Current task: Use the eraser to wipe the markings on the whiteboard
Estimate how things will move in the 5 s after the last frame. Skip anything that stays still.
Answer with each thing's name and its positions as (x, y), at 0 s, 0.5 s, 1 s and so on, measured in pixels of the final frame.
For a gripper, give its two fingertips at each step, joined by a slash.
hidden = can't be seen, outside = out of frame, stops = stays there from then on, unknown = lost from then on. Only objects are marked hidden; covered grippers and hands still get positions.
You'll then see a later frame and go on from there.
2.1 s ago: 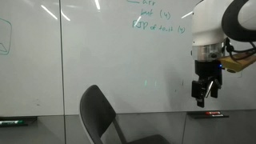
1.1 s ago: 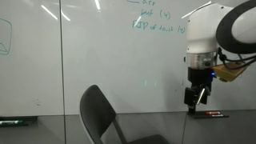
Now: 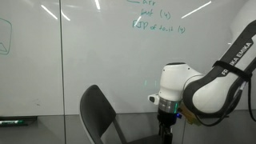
gripper: (160, 136)/outside outside outside outside outside outside outside outside outside outside outside

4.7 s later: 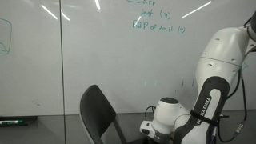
black whiteboard eraser: hidden hidden hidden (154, 136) (161, 115) (179, 95) (193, 92) (195, 93) (184, 89) (181, 88) (184, 88)
gripper: outside outside outside outside (158, 109)/(161, 115) (179, 89)/(181, 96) (195, 87)/(193, 95) (199, 91)/(194, 97) (186, 86)/(179, 91) (181, 86)/(174, 89) (184, 88)/(177, 90)

